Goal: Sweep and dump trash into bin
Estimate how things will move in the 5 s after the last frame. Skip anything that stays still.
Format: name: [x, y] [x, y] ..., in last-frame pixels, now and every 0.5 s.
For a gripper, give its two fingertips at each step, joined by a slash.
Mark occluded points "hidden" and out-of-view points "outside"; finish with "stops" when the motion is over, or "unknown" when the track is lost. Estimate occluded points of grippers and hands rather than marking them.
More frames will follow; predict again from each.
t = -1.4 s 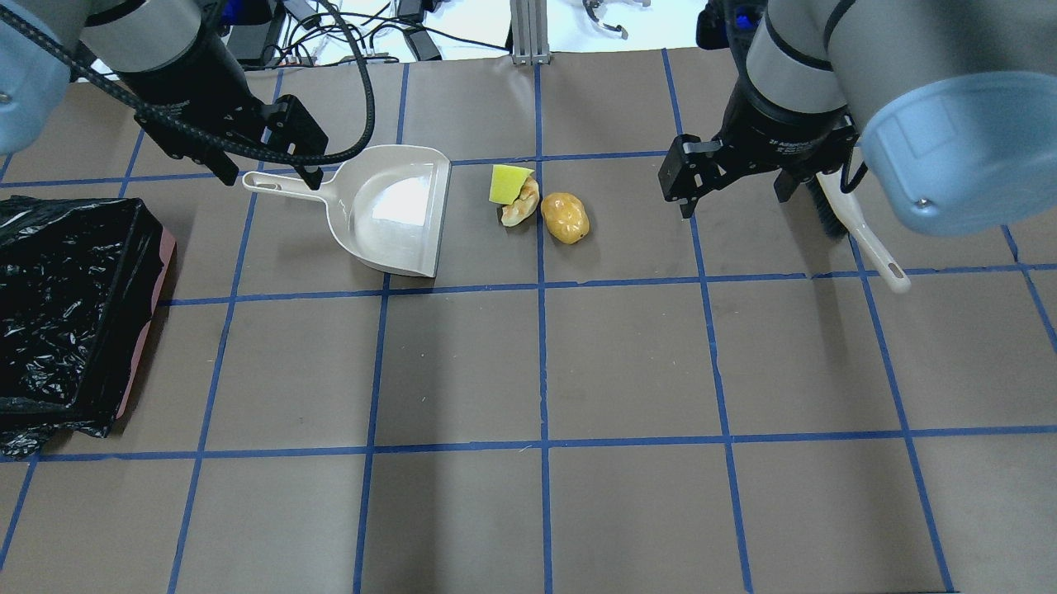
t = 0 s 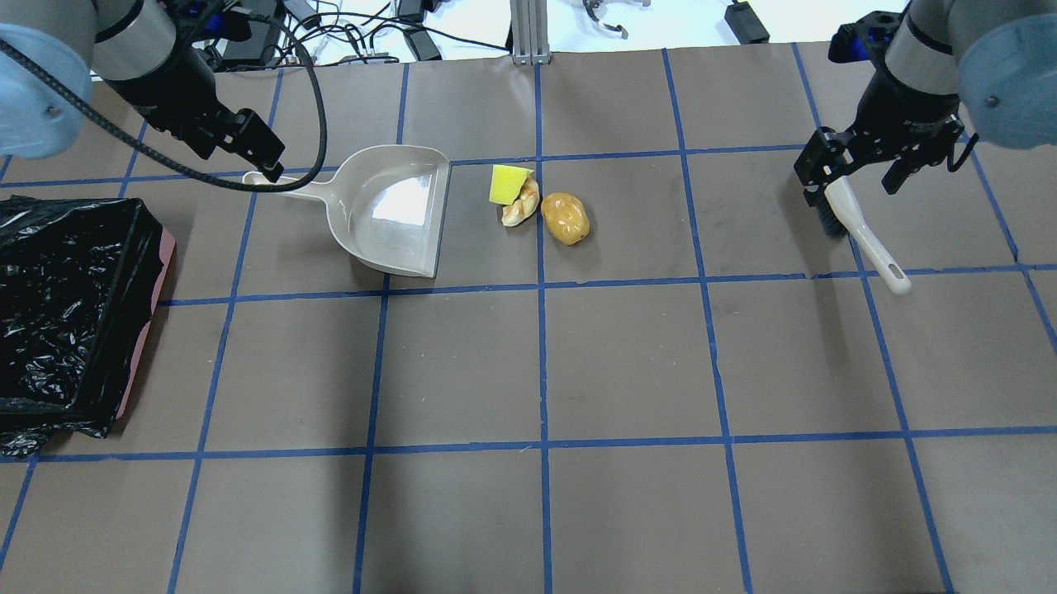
white hand brush with black bristles: [849, 211] [849, 211] [849, 211] [849, 211] [849, 211] [849, 211] [851, 208] [855, 204] [859, 200] [824, 205] [778, 210]
robot's left gripper: [216, 156]/[279, 177] [244, 154]/[280, 194] [247, 158]/[256, 208] [266, 144]/[260, 194] [284, 133]/[273, 183] [280, 142]/[272, 190] [275, 159]/[268, 205] [276, 172]/[270, 214] [280, 181]/[275, 212] [280, 189]/[277, 206] [278, 194]/[277, 197]
robot's right gripper: [810, 201]/[883, 190] [845, 215]/[907, 204] [853, 257]/[910, 243] [859, 271]/[910, 257] [873, 275]/[902, 267] [873, 277]/[899, 270] [877, 276]/[894, 271] [889, 269]/[907, 264] [888, 266]/[908, 261] [839, 269]/[859, 265] [780, 275]/[801, 272]

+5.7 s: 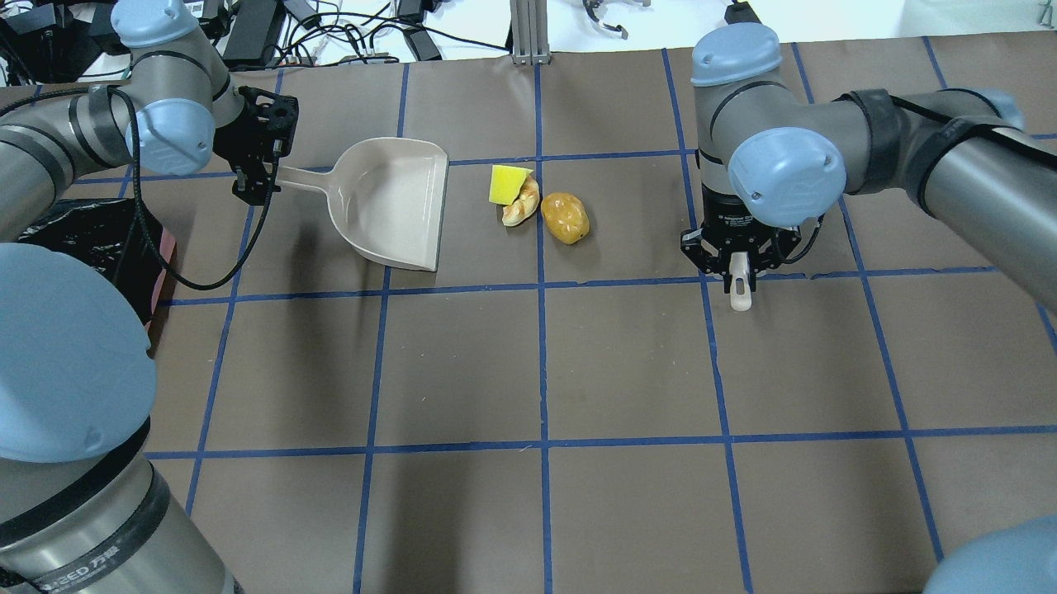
white hand brush with black bristles: [733, 223] [690, 232] [642, 235] [601, 229] [574, 226] [539, 226] [524, 223] [514, 224] [503, 224] [490, 230] [477, 236]
small croissant: [520, 201] [520, 201] [520, 201] [520, 201] [520, 201] hidden hidden hidden [474, 188] hidden hidden
golden-brown potato: [565, 216] [565, 216] [565, 216] [563, 216] [561, 216] hidden hidden hidden hidden hidden [448, 224]
robot's right gripper: [729, 289]/[749, 288] [686, 303]/[706, 304] [640, 303]/[659, 304] [594, 294]/[612, 295] [558, 291]/[575, 294] [539, 292]/[556, 295] [521, 289]/[538, 292] [508, 288]/[525, 291] [500, 293]/[517, 295] [485, 301]/[503, 301] [474, 305]/[492, 305]

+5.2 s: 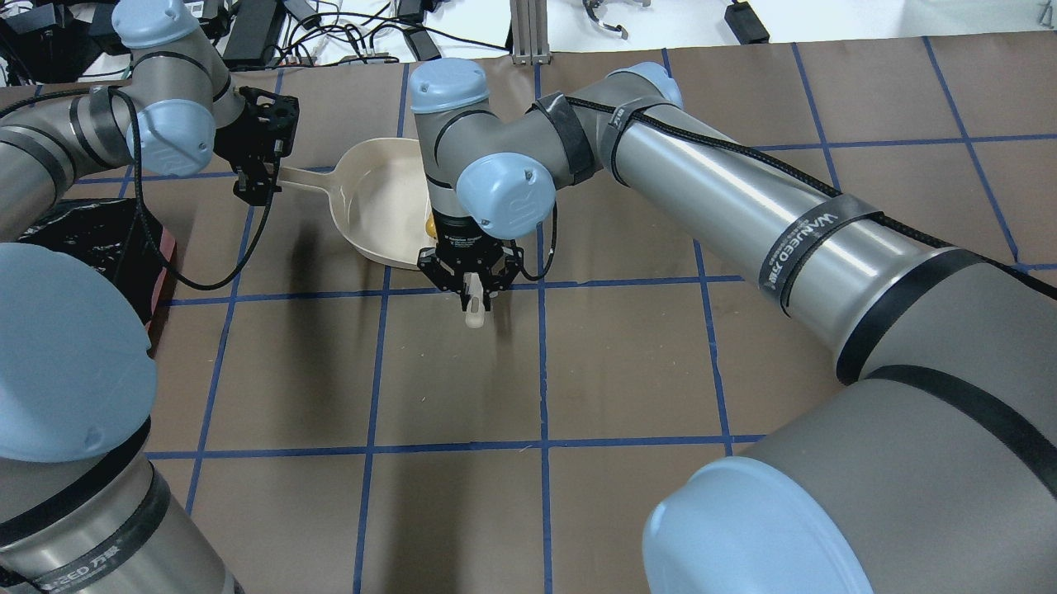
white hand brush with black bristles: [472, 238] [455, 241] [439, 243] [421, 240] [396, 242] [372, 243] [363, 240] [399, 224] [454, 199] [483, 184] [511, 169]
golden-brown potato: [448, 224] hidden hidden hidden hidden hidden hidden hidden [368, 213] stops
robot's right gripper: [468, 307]/[486, 307] [450, 310]/[469, 311] [435, 311]/[453, 312] [411, 307]/[429, 310] [384, 310]/[402, 313] [353, 307]/[372, 312] [342, 303]/[360, 308] [386, 290]/[405, 294] [471, 267]/[490, 267] [527, 241]/[546, 237] [547, 225]/[565, 219]

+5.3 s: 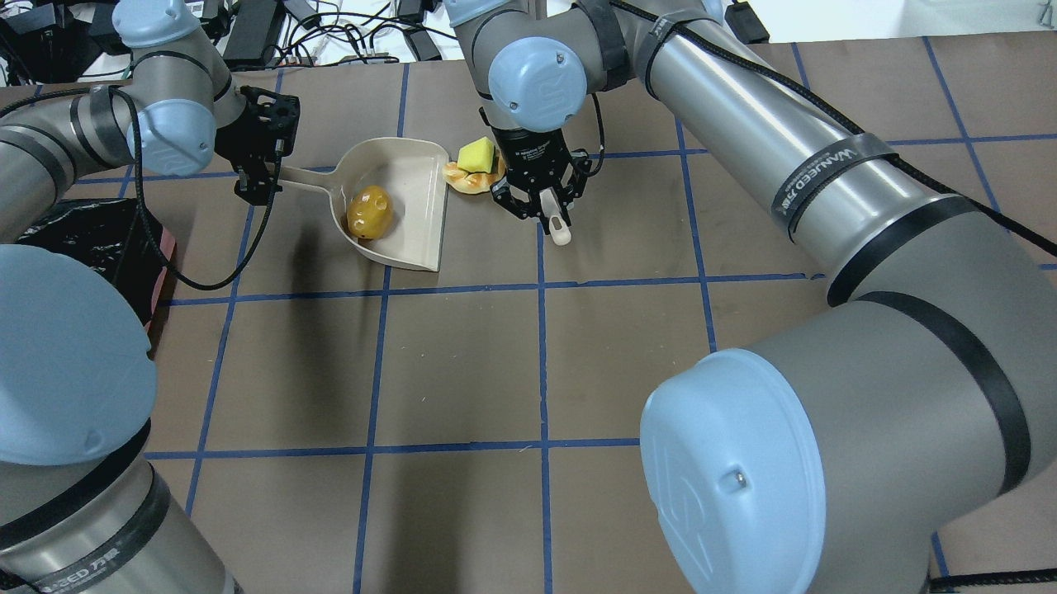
white hand brush with black bristles: [528, 160] [523, 162] [518, 163] [500, 174] [480, 185] [461, 194] [441, 204] [416, 209] [402, 211] [399, 210] [443, 199]
small croissant: [472, 177] [472, 177] [471, 177] [463, 180] [449, 185] [434, 191] [421, 196] hidden hidden hidden hidden
robot's right gripper: [549, 230]/[566, 224] [541, 229]/[558, 223] [534, 233]/[550, 228] [514, 243]/[531, 238] [494, 258]/[511, 254] [470, 268]/[487, 265] [447, 271]/[464, 270] [421, 279]/[439, 280] [389, 284]/[407, 286] [387, 281]/[406, 283] [456, 266]/[476, 269]

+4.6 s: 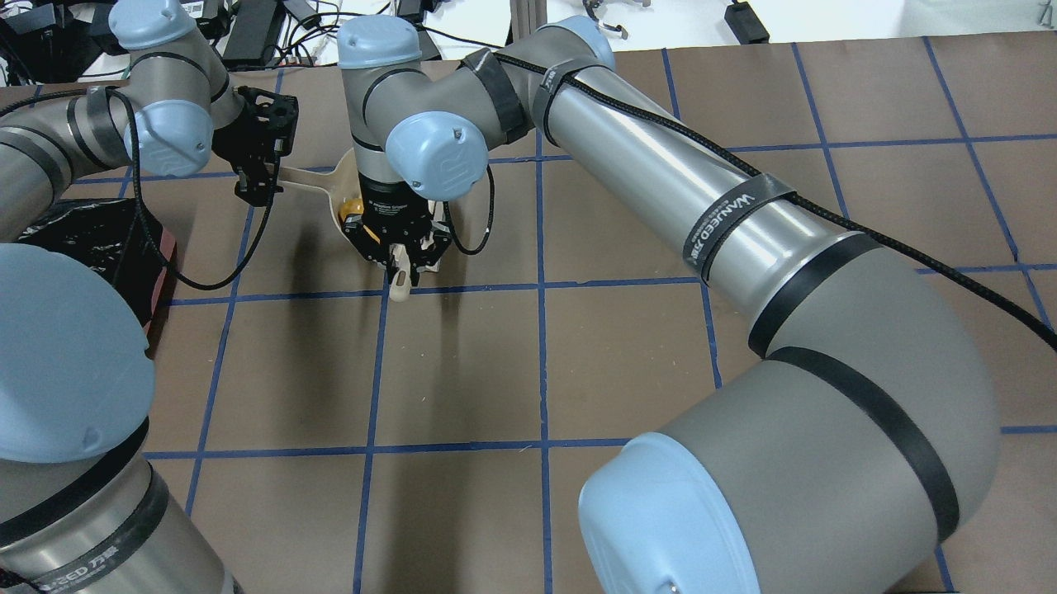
beige dustpan: [370, 200] [370, 200] [370, 198] [371, 196] [372, 193] [369, 190] [368, 187] [368, 175] [367, 172] [341, 157] [304, 143]
white hand brush with black bristles: [398, 210] [455, 197] [552, 190] [677, 188] [801, 185] [843, 197] [850, 205] [854, 211] stops
yellow sponge piece: hidden [393, 178] [393, 177] [394, 174] [395, 172] [393, 167] [392, 164] [390, 153] [388, 150] [363, 134] [327, 119]
small croissant: hidden [395, 198] [395, 197] [396, 194] [396, 192] [393, 187] [392, 184] [390, 173] [388, 170] [366, 155] [333, 141]
golden-brown potato: [363, 221] [365, 222] [366, 222] [368, 220] [370, 218] [368, 213] [368, 210] [370, 200] [368, 198] [344, 184] [310, 171]
robot's left gripper: [281, 193]/[280, 197] [282, 194]/[282, 197] [285, 193]/[284, 197] [286, 193]/[286, 197] [288, 191]/[287, 195] [286, 188]/[286, 192] [287, 185]/[287, 189] [287, 180]/[287, 184] [284, 178]/[284, 182] [256, 170]/[257, 174] [218, 162]/[219, 166]
robot's right gripper: [396, 280]/[414, 282] [478, 261]/[497, 263] [597, 243]/[616, 248] [708, 227]/[728, 230] [817, 239]/[837, 239] [866, 261]/[886, 260] [869, 266]/[889, 266] [871, 272]/[890, 271] stops

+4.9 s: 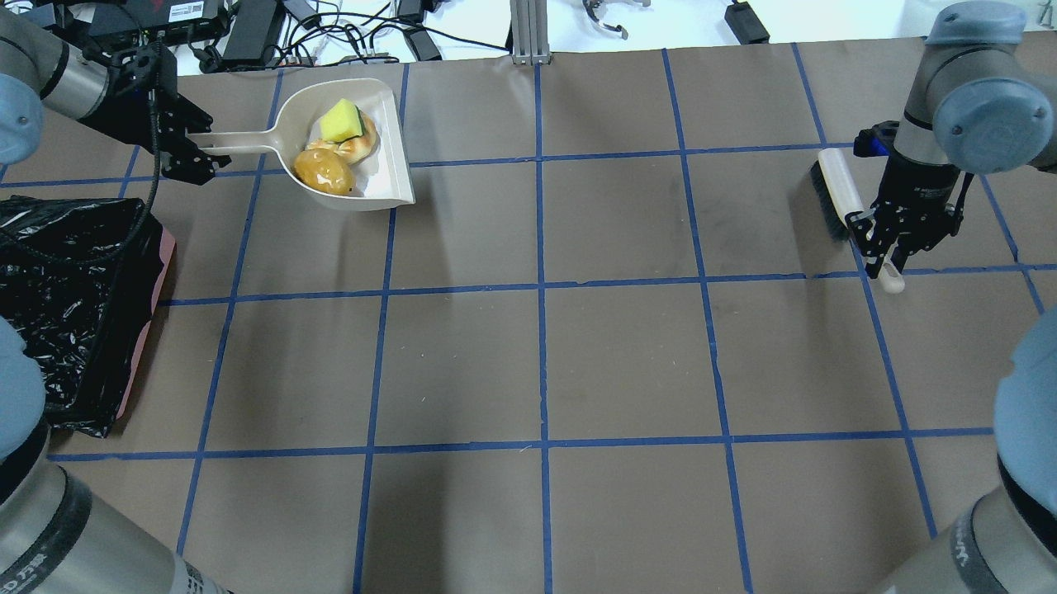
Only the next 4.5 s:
beige dustpan: [319, 144] [254, 140] [190, 136] [126, 148] [61, 176] [11, 208] [3, 247] [0, 273] [0, 297] [0, 307]
yellow sponge piece: [342, 120] [278, 115] [214, 109] [150, 119] [85, 147] [36, 168] hidden hidden hidden hidden
small croissant: [347, 142] [286, 137] [226, 131] [164, 143] [99, 173] [43, 203] [13, 234] [0, 254] hidden [0, 289]
golden-brown potato: [324, 172] [261, 168] [199, 164] [136, 178] [72, 212] [25, 238] hidden hidden hidden [0, 342]
robot's left gripper: [231, 164]/[232, 168] [160, 158]/[160, 162] [101, 166]/[101, 170] [17, 180]/[17, 185] outside outside outside outside outside outside
robot's right gripper: [872, 275]/[891, 274] [869, 275]/[888, 274] [866, 276]/[892, 274] [864, 276]/[894, 274] [862, 275]/[897, 272] [860, 274]/[899, 272] [859, 274]/[900, 271] [860, 261]/[909, 257] [871, 218]/[944, 213] [903, 180]/[988, 173]

